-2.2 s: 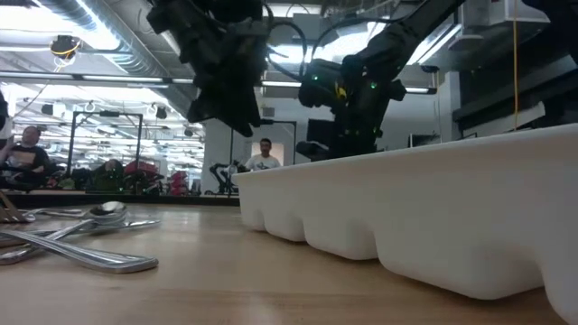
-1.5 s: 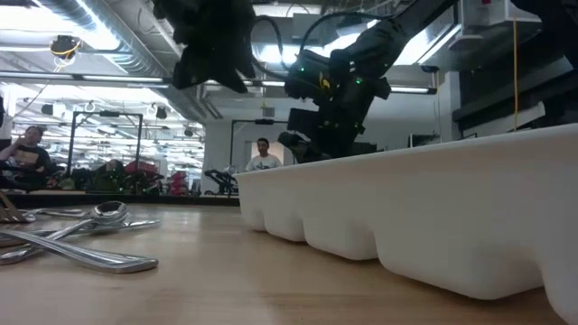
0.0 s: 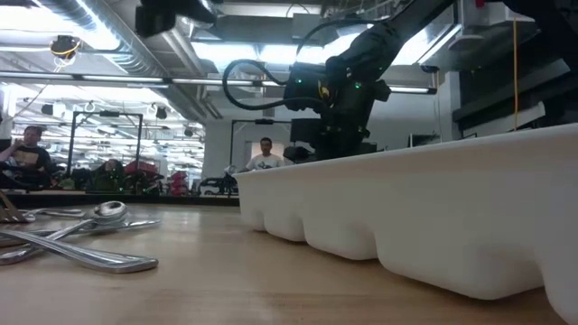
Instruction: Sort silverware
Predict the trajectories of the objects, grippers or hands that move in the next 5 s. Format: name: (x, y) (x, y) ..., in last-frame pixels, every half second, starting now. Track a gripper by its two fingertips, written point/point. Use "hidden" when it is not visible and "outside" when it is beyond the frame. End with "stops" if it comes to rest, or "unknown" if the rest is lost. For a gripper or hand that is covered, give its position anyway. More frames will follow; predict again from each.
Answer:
silver spoon: hidden hidden (242, 131) (217, 65) (220, 22) (217, 5) (217, 4) (217, 4) (215, 5) (205, 9) (201, 9)
robot's left gripper: (216, 22)/(221, 5) outside outside outside outside outside outside outside outside stops
robot's right gripper: (325, 230)/(324, 229) (292, 199)/(291, 199) (244, 130)/(244, 130) (221, 63)/(221, 63) (212, 1)/(212, 1) outside outside outside outside outside outside

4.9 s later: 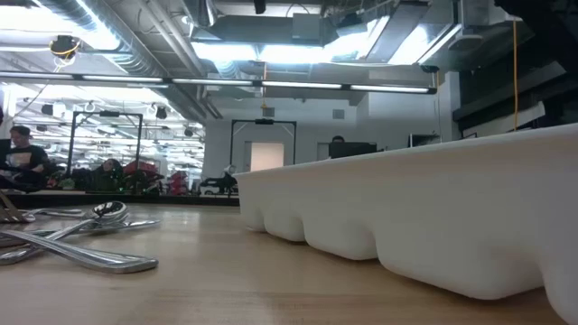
silver spoon: (201, 8) (231, 9) (358, 18) (395, 75) (380, 90) (380, 88) (380, 88) hidden hidden hidden hidden
robot's left gripper: outside outside outside (401, 82)/(401, 82) (394, 93)/(395, 92) (394, 94)/(395, 91) (400, 120)/(405, 109) (398, 121)/(407, 101) (231, 90)/(236, 74) (73, 116)/(76, 112) (38, 189)/(53, 191)
robot's right gripper: outside outside (378, 16)/(378, 20) (390, 42)/(389, 46) (393, 74)/(392, 76) (378, 69)/(377, 72) (371, 67)/(371, 70) (371, 67)/(371, 70) (371, 67)/(371, 70) (362, 59)/(362, 64) (354, 55)/(355, 60)

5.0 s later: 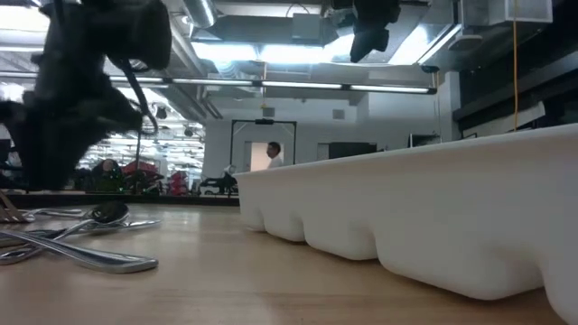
silver fork: (34, 212) (34, 212) (36, 212) (52, 200) (176, 79) (280, 41) (287, 52) (285, 43) stops
robot's left gripper: (38, 189)/(53, 191) (41, 212)/(58, 214) (40, 224)/(50, 225) (81, 204)/(82, 204) (211, 104)/(212, 104) (281, 56)/(281, 56) (274, 61)/(274, 60) (271, 47)/(271, 46) (271, 48)/(271, 47) (271, 45)/(271, 45) (272, 43)/(272, 43)
robot's right gripper: (354, 55)/(355, 60) (355, 56)/(355, 60) (355, 56)/(355, 60) (366, 62)/(366, 66) (389, 60)/(389, 63) (383, 50)/(383, 53) (352, 34)/(354, 40) (305, 16)/(308, 22) (291, 38)/(294, 44) (292, 52)/(293, 53) (292, 52)/(292, 53)

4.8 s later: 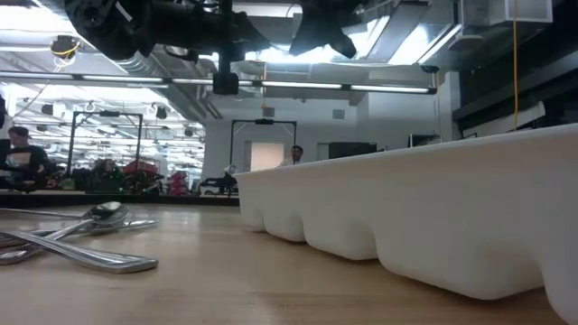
silver fork: (287, 45) (289, 40) (289, 37) (292, 32) (295, 18) (294, 16) (320, 35) (343, 59) (353, 104) (359, 132) hidden
robot's left gripper: (272, 43)/(272, 43) (278, 38)/(278, 37) (282, 32)/(282, 32) (283, 33)/(283, 32) (285, 26)/(285, 26) (286, 17)/(286, 16) (300, 31)/(300, 9) (245, 103)/(245, 82) (231, 52)/(229, 32) (198, 14)/outside (189, 25)/(186, 6)
robot's right gripper: (293, 54)/(293, 54) (293, 47)/(293, 47) (295, 46)/(295, 46) (294, 44)/(296, 48) (283, 22)/(287, 37) (282, 15)/(282, 17) (307, 10)/(307, 10) (342, 57)/(342, 57) (358, 134)/(357, 134) (368, 159)/(367, 159) (362, 156)/(351, 153)

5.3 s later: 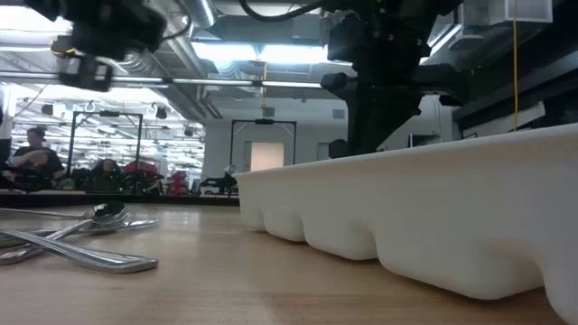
silver fork: (69, 252) (69, 252) (69, 252) (69, 252) (68, 252) (66, 252) (94, 184) (122, 116) (210, 70) (264, 38) (271, 27)
robot's left gripper: (137, 45)/(143, 26) outside (23, 132)/outside (41, 184)/outside (22, 203)/outside (15, 262)/outside outside (19, 151)/(17, 151) (226, 80)/(226, 80) (272, 41)/(272, 41) (278, 29)/(278, 29)
robot's right gripper: (361, 156)/(351, 154) (359, 156)/(351, 154) (359, 152)/(351, 150) (325, 85)/(319, 85) (295, 14)/(291, 17) (295, 13)/(292, 16) (295, 12)/(291, 16) (296, 6)/(294, 13) outside outside outside/(292, 2)

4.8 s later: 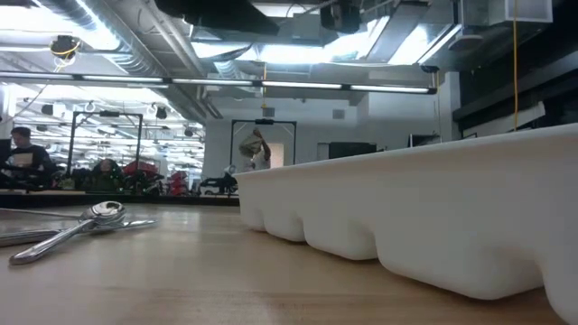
silver fork: (271, 29) (272, 25) (271, 23) (268, 19) (264, 16) (263, 21) (262, 22) (254, 16) hidden hidden hidden
robot's left gripper: (278, 31)/(278, 31) (278, 26)/(278, 26) (280, 21)/(280, 21) (280, 22)/(280, 22) (281, 21)/(280, 21) (278, 3)/(278, 0) outside outside outside outside outside
robot's right gripper: outside outside/(291, 5) (290, 4)/(292, 21) (292, 9)/(292, 11) (285, 7)/(285, 8) (284, 22)/(284, 22) (284, 25)/(284, 25) (263, 14)/(263, 14) outside outside outside

